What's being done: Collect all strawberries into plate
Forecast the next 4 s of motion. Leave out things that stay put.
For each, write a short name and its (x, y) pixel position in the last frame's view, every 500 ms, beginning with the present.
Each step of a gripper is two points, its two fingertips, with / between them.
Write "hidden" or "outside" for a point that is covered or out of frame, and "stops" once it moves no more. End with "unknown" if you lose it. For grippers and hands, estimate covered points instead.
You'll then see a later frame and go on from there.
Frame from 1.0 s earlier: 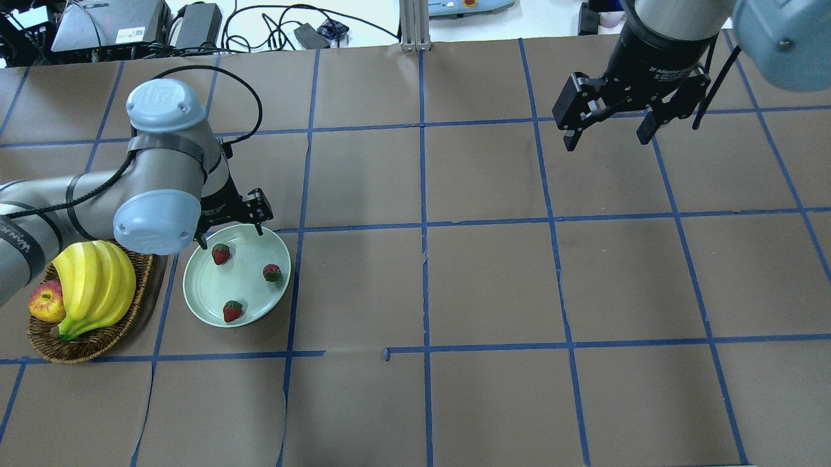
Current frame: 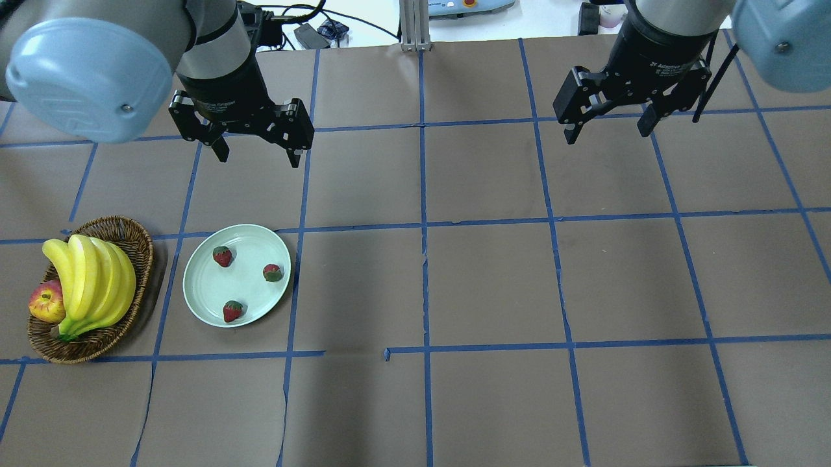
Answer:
robot's left gripper: (228, 157)/(293, 162) (237, 146)/(303, 152) (250, 132)/(313, 138) (241, 144)/(304, 147) (237, 125)/(299, 128) (226, 139)/(290, 143) (210, 145)/(275, 150) stops
robot's right gripper: (571, 138)/(639, 131) (580, 122)/(650, 113) stops

